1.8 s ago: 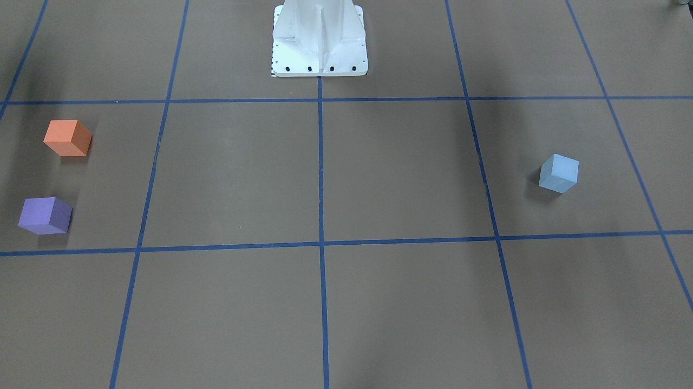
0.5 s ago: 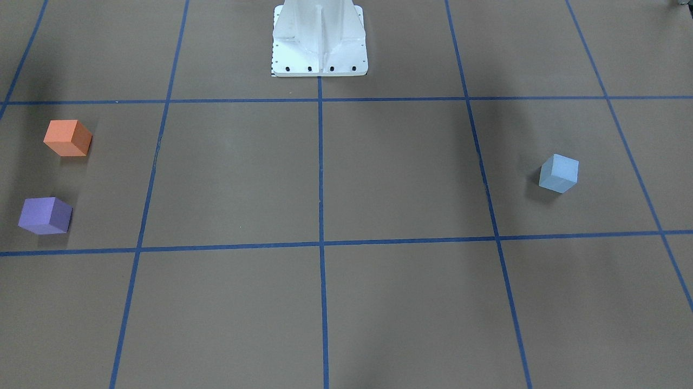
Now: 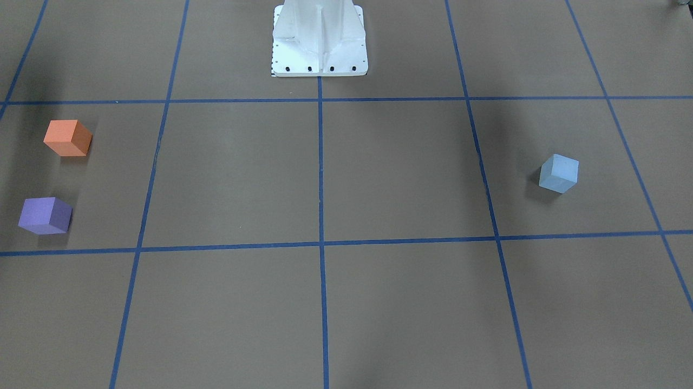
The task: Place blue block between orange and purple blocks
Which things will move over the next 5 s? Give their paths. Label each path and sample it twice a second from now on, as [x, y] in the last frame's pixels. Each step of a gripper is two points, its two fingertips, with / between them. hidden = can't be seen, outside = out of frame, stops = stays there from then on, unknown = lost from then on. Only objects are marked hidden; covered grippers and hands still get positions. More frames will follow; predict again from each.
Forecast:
light blue block: [559, 173] [559, 173] [559, 173] [559, 173] [559, 173] [538, 171] [510, 169] [488, 168] hidden hidden hidden
robot's left gripper: outside [678, 196]/[636, 179] [595, 194]/[560, 179] [573, 192]/[539, 179] [570, 187]/[536, 175] [564, 184]/[533, 173] [546, 180]/[525, 172] [460, 171]/[436, 165] [346, 160]/[323, 157] [331, 165]/[308, 164] [331, 170]/[301, 168]

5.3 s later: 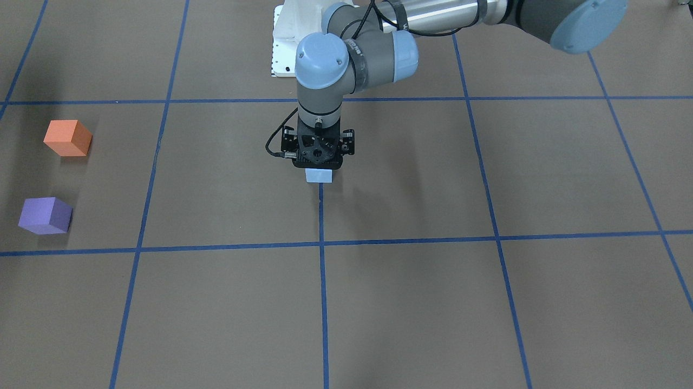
light blue block: [318, 164] [318, 164] [318, 164] [318, 164] [318, 164] [318, 164] [319, 165] [319, 166] [281, 168] [211, 171] [141, 170]
robot's left gripper: [336, 161]/[298, 159] [412, 143]/[368, 136] [531, 158]/[483, 147] [609, 151]/[559, 145] outside/[654, 132] outside outside outside outside outside outside/[692, 121]
robot's right gripper: outside outside [114, 147]/[67, 159] [244, 133]/[197, 139] [307, 135]/[264, 138] [330, 148]/[293, 149] [331, 161]/[295, 161] [333, 162]/[299, 162] [316, 166]/[292, 166] [238, 164]/[210, 166] [129, 164]/[98, 167]

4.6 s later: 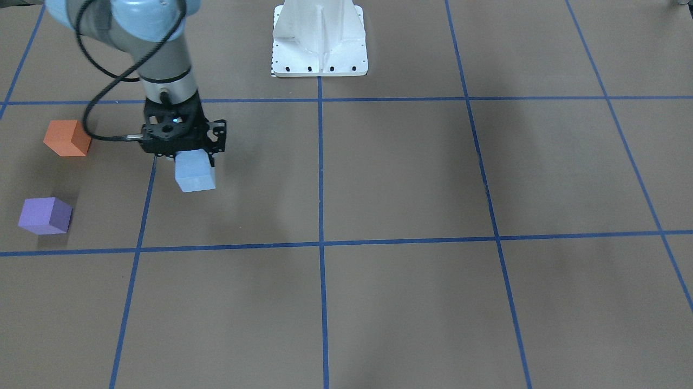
light blue block: [195, 172] [124, 169] [54, 167] [48, 172] [51, 179] [56, 180] [61, 180] stops
robot's right gripper: [213, 165]/[184, 167] [107, 164]/[77, 167] [66, 161]/[39, 162] [61, 173]/[38, 173] [68, 178]/[45, 177] [76, 177]/[53, 176] [83, 174]/[48, 174] [51, 167]/[8, 170] outside outside outside

